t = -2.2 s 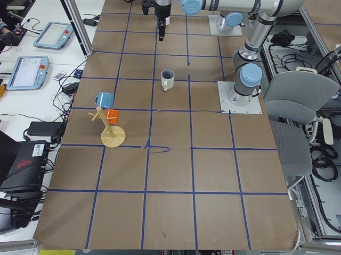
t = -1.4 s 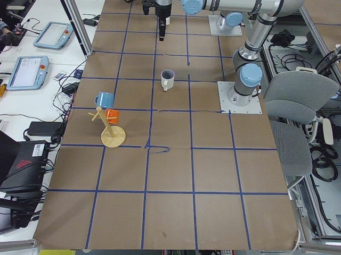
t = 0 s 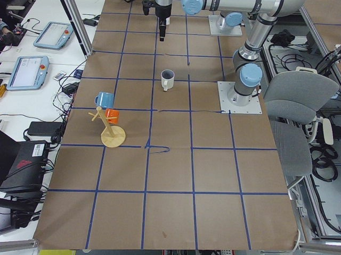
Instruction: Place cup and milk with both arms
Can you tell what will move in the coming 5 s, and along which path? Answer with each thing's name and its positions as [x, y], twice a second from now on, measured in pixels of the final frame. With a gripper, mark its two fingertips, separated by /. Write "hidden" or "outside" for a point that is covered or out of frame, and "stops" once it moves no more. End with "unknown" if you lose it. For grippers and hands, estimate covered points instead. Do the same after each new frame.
robot's left gripper: [162, 42]/[162, 31] [162, 42]/[162, 31] [162, 42]/[162, 31] [162, 42]/[162, 31] [162, 42]/[162, 31] [163, 48]/[162, 38] [166, 65]/[165, 54] [166, 71]/[165, 61] [167, 75]/[166, 65] [168, 77]/[167, 71] [167, 74]/[167, 74]
robot's right gripper: outside outside outside outside outside outside [164, 1]/outside [165, 4]/outside stops

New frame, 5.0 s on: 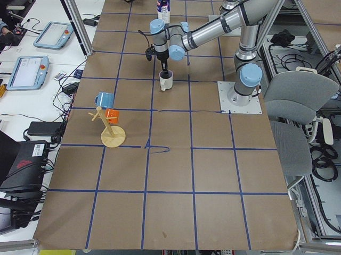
white mug: [166, 80] [164, 70] [162, 59] [160, 49] stops
blue and white milk carton: [164, 11] [164, 11] [164, 11] [164, 11] [164, 11] [164, 11] [163, 11] [160, 11] [157, 13] [154, 21] [152, 29]
robot's left gripper: [167, 74]/[167, 74] [161, 62]/[160, 61] [157, 49]/[157, 49] [160, 44]/[160, 44] [164, 44]/[164, 43] [162, 44]/[162, 43] [160, 44]/[160, 43] [158, 44]/[157, 38] [156, 42]/[155, 33] [159, 38]/[160, 28] [165, 40]/[166, 30]
robot's right gripper: [165, 5]/outside [165, 5]/outside [165, 5]/outside [165, 5]/outside [165, 5]/outside [164, 6]/[162, 0] [163, 5]/[162, 2] [162, 4]/[162, 1] [156, 4]/[156, 2] [149, 13]/[150, 10] [151, 22]/[152, 20]

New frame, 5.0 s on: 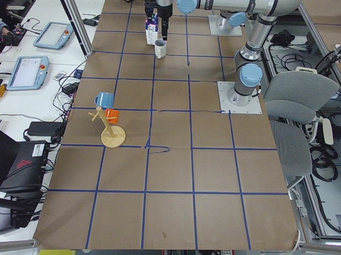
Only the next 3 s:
robot's right gripper: [151, 23]/[152, 20] [154, 27]/[155, 24] [155, 28]/[155, 25] [154, 26]/[155, 19] [153, 9]/[156, 3] [158, 0]/outside outside

